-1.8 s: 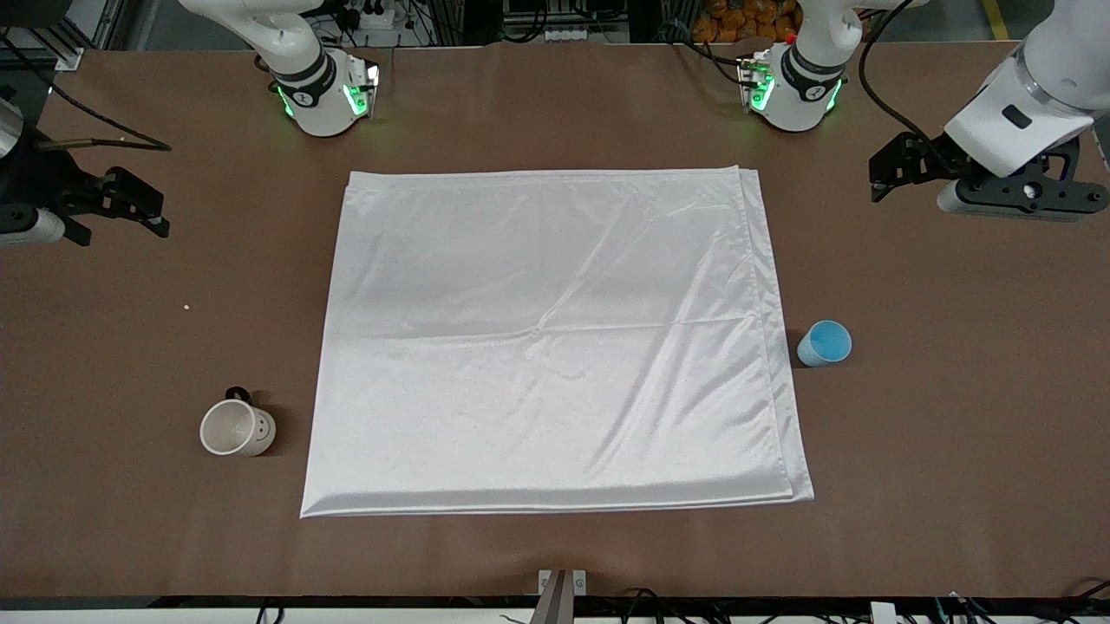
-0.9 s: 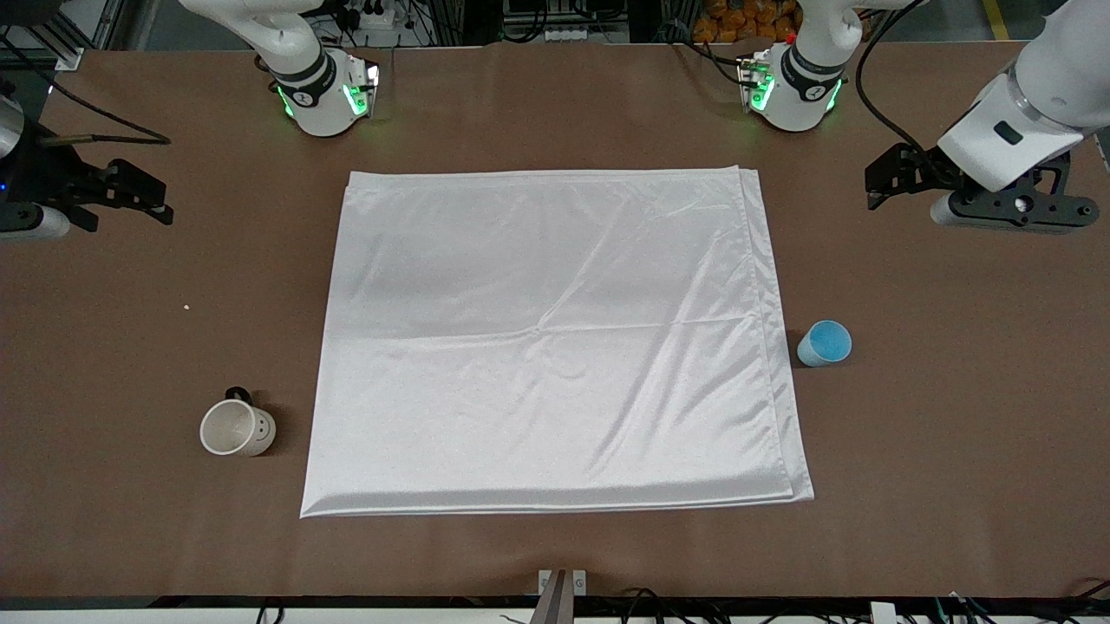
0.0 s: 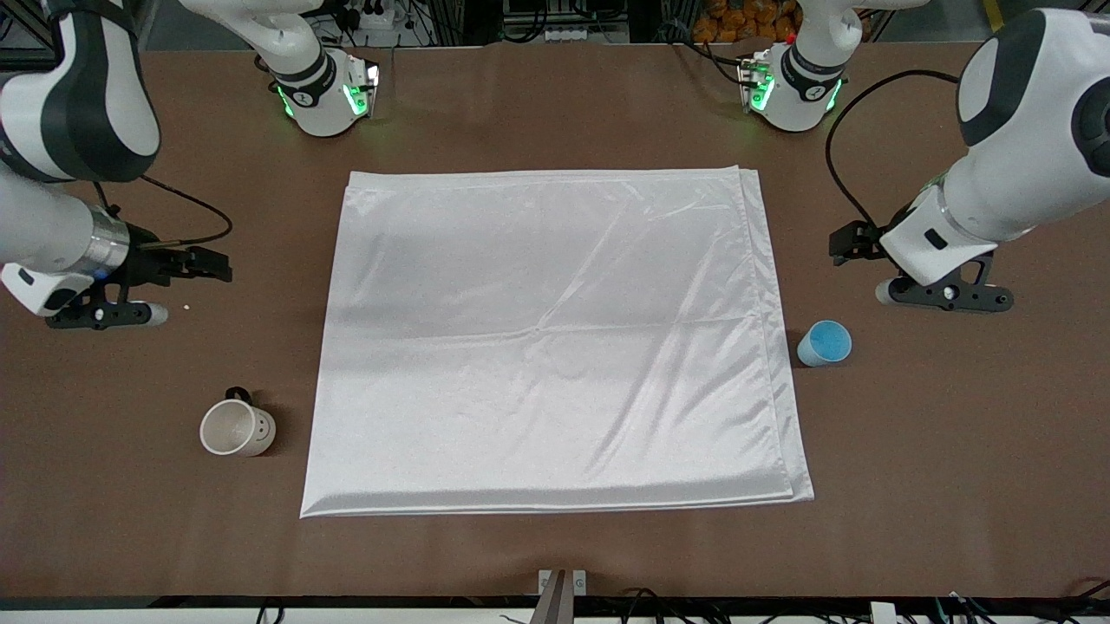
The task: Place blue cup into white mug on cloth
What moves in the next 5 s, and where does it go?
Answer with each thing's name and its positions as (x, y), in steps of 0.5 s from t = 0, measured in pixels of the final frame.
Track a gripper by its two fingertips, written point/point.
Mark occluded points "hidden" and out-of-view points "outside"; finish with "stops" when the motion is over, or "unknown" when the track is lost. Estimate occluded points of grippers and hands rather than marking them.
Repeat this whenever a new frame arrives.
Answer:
white mug: (238, 426) (238, 426) (238, 426) (238, 426) (237, 429) (237, 433) (236, 437) (268, 441) (357, 426) (475, 373) (547, 340)
blue cup: (824, 343) (824, 343) (824, 343) (824, 343) hidden hidden hidden (822, 352) (837, 356) (881, 333) (893, 288)
robot's left gripper: (838, 260)/(903, 267) (806, 291)/(865, 298) (791, 311)/(845, 318) (789, 328)/(840, 334) (783, 336)/(831, 341) (781, 338)/(828, 342) (793, 342)/(812, 344) (805, 347)/(807, 347) (821, 355)/(823, 356) (866, 324)/(869, 324) (894, 261)/(897, 261)
robot's right gripper: (169, 277)/(226, 273) (208, 305)/(258, 304) (215, 337)/(263, 338) (223, 359)/(269, 358) (223, 379)/(266, 376) (235, 393)/(251, 391) (234, 402)/(244, 401) (251, 405)/(261, 404) (350, 387)/(361, 386) (472, 333)/(482, 333) (552, 306)/(562, 306)

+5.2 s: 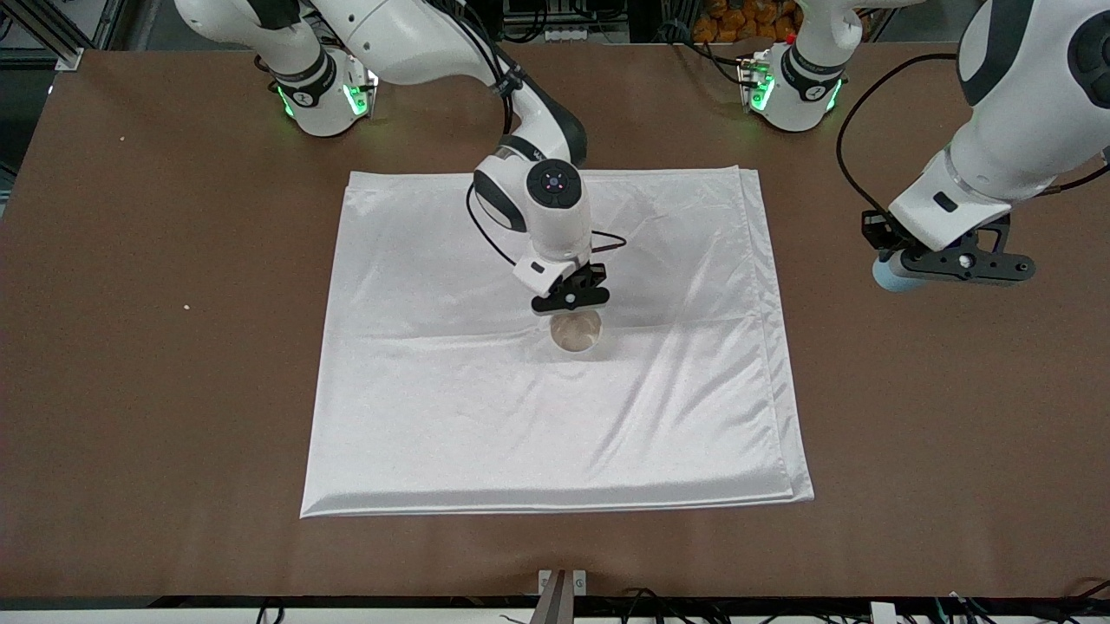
blue cup: (898, 270) (883, 267) (858, 262) (785, 246) (683, 241) (614, 275) (592, 303) (582, 316) (580, 325) stops
robot's left gripper: (883, 256)/(886, 257) (865, 253)/(868, 254) (839, 247)/(841, 248) (761, 228)/(763, 229) (650, 227)/(652, 228) (595, 266)/(597, 267) (577, 291)/(579, 292) (567, 303)/(568, 304) (565, 308)/(574, 318) (562, 294)/(600, 328) (612, 241)/(664, 273)
robot's right gripper: (565, 298)/(574, 297) (563, 302)/(581, 299) (531, 312)/(582, 307) (430, 304)/(490, 299) (274, 257)/(343, 262) (140, 259)/(215, 263) (104, 300)/(173, 301) (79, 290)/(147, 289) (76, 259)/(150, 255) (90, 241)/(162, 236) (88, 238)/(160, 235)

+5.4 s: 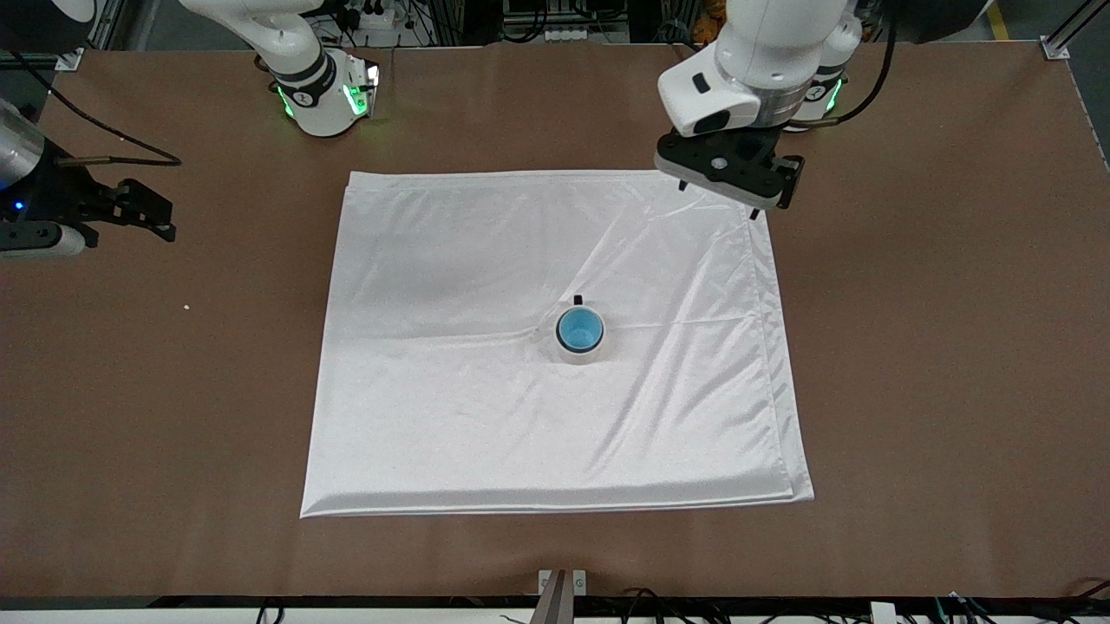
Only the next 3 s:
robot's left gripper: (686, 188)/(751, 213) (755, 166)/(823, 180) (779, 172)/(849, 183) (822, 186)/(892, 193) (852, 201)/(923, 205) (865, 216)/(936, 219) (866, 220)/(937, 223)

